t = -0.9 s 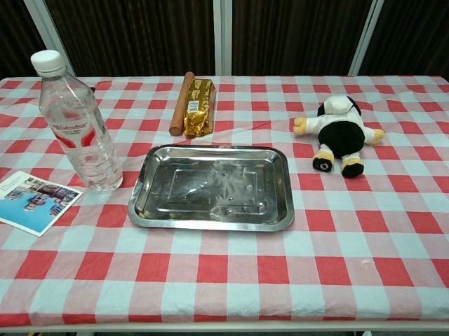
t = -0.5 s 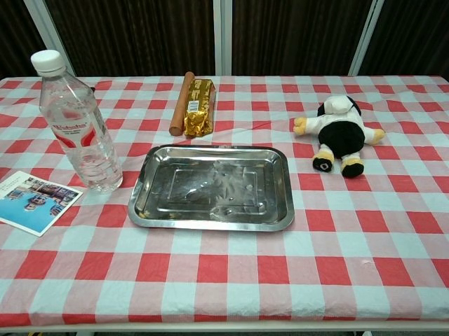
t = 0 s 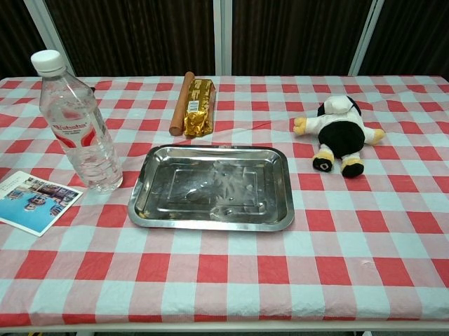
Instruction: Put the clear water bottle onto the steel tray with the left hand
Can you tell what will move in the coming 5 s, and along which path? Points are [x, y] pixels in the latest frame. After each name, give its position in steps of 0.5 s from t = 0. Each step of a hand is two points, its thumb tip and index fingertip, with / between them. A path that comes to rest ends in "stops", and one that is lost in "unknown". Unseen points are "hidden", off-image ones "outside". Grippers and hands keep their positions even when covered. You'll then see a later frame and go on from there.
clear water bottle: [79, 127] [79, 127] [79, 127] [78, 116] [78, 56] [77, 32] [106, 44] [99, 39] [70, 24] [104, 46] [159, 92]
left robot hand: outside [34, 146]/[26, 92] [94, 140]/[83, 91] [108, 122]/[96, 85] [108, 55]/[92, 25] [108, 28]/[89, 1] [136, 38]/[121, 6] [129, 31]/[110, 4] [100, 14]/[78, 0] [135, 34]/[121, 15] [192, 89]/[183, 60]

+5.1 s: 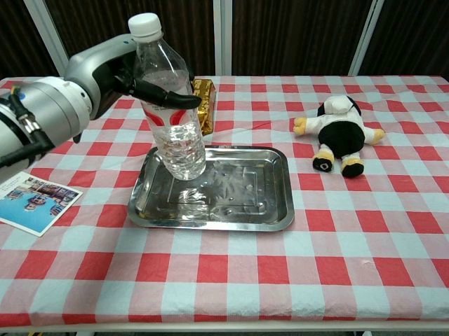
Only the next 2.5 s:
clear water bottle: [168, 102] [180, 133] [193, 135] stops
left robot hand: [201, 102]/[192, 72] [213, 134]/[201, 97] [220, 140]/[216, 99] [228, 111]/[224, 49] outside outside

